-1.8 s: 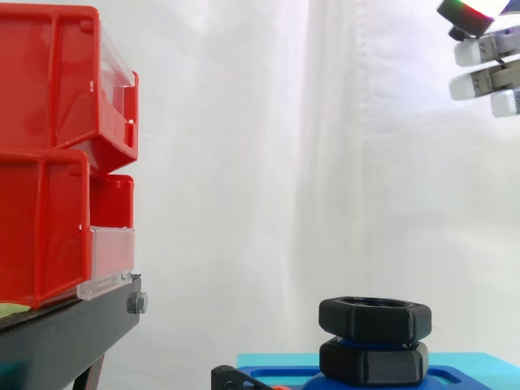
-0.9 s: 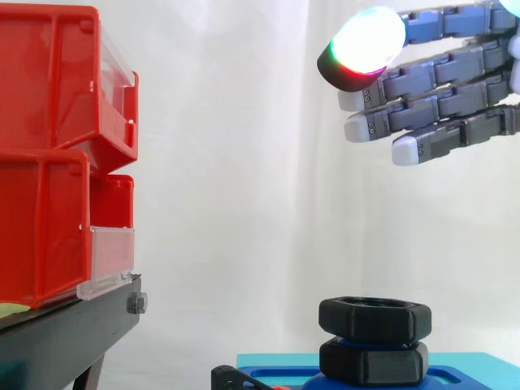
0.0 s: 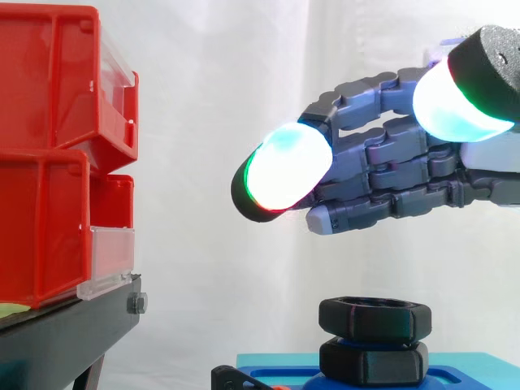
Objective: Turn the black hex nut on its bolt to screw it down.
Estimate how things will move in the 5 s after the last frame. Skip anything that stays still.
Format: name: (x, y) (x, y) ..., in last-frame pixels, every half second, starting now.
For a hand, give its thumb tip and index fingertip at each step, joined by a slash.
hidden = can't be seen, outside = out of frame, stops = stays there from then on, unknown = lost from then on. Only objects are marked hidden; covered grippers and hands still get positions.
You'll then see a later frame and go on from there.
five-fingered robot hand: (422, 110)/(262, 199) (417, 145)/(264, 225) (412, 176)/(265, 246) (406, 198)/(263, 259) (390, 246)/(258, 300) (377, 279)/(263, 328) (369, 288)/(283, 334) (362, 290)/(298, 337) (356, 279)/(302, 333) (354, 271)/(304, 327) (348, 246)/(307, 308)

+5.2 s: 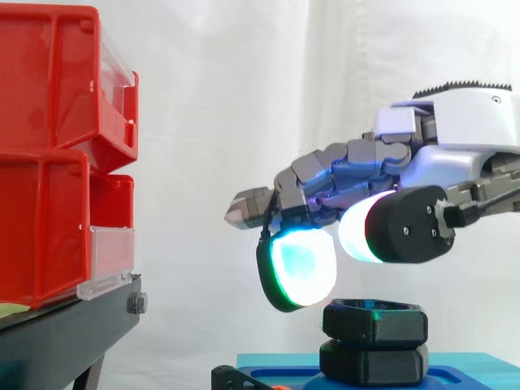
five-fingered robot hand: (344, 232)/(309, 297) (346, 227)/(306, 319) (347, 222)/(304, 342) (348, 217)/(303, 357) (350, 216)/(309, 345) (351, 214)/(314, 333) (355, 208)/(312, 316) (359, 202)/(309, 299) (349, 153)/(277, 265) (347, 173)/(281, 293) (349, 205)/(292, 324)

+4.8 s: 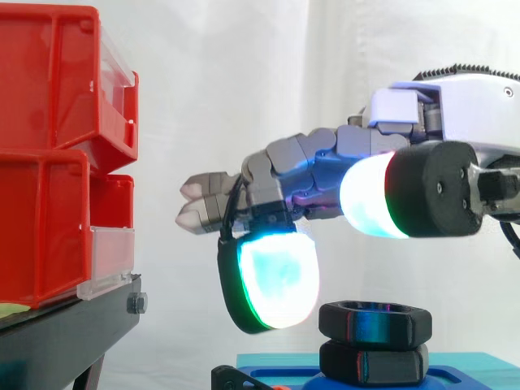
five-fingered robot hand: (347, 194)/(288, 319) (351, 222)/(298, 333) (359, 232)/(308, 331) (371, 234)/(307, 323) (370, 208)/(290, 308) (368, 181)/(272, 293) (370, 195)/(280, 304) (374, 228)/(303, 326) (376, 231)/(306, 325) (379, 232)/(307, 326) (381, 241)/(308, 338)

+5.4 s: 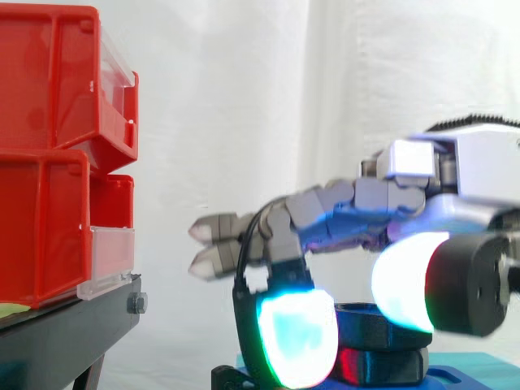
five-fingered robot hand: (379, 281)/(307, 377) (355, 260)/(284, 359) (353, 255)/(285, 358) (355, 271)/(299, 373) (355, 272)/(305, 375) (359, 272)/(307, 373) (366, 269)/(306, 367) (372, 263)/(302, 355) (372, 247)/(303, 333) (365, 215)/(298, 303) (360, 211)/(290, 300)

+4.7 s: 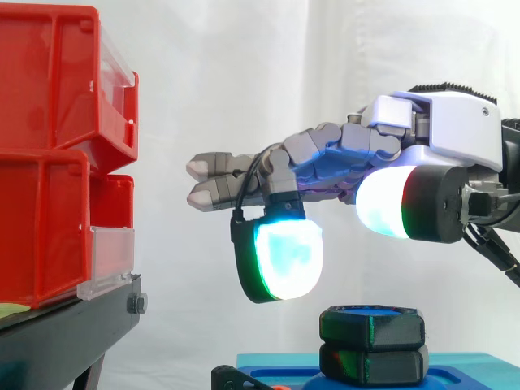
five-fingered robot hand: (362, 201)/(294, 291) (358, 218)/(287, 306) (367, 248)/(295, 337) (380, 275)/(310, 364) (379, 272)/(307, 358) (374, 261)/(301, 345) (370, 252)/(295, 332) (364, 235)/(295, 306) (344, 287)/(247, 266) (356, 341)/(255, 306) (399, 280)/(245, 316)

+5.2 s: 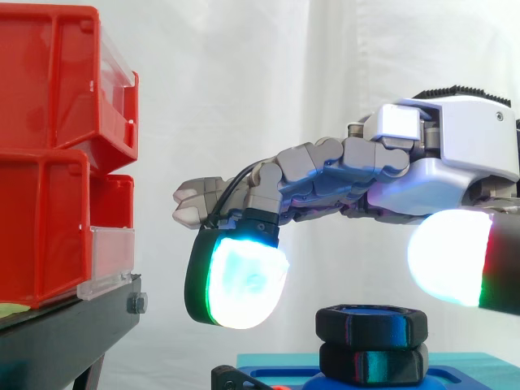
five-fingered robot hand: (416, 256)/(240, 320) (387, 338)/(288, 359) (424, 297)/(279, 334) (412, 335)/(275, 342) (422, 347)/(291, 355) (420, 324)/(297, 335) (435, 228)/(299, 262) (450, 132)/(301, 188) (473, 139)/(348, 185) (497, 147)/(395, 183) (518, 154)/(443, 180)

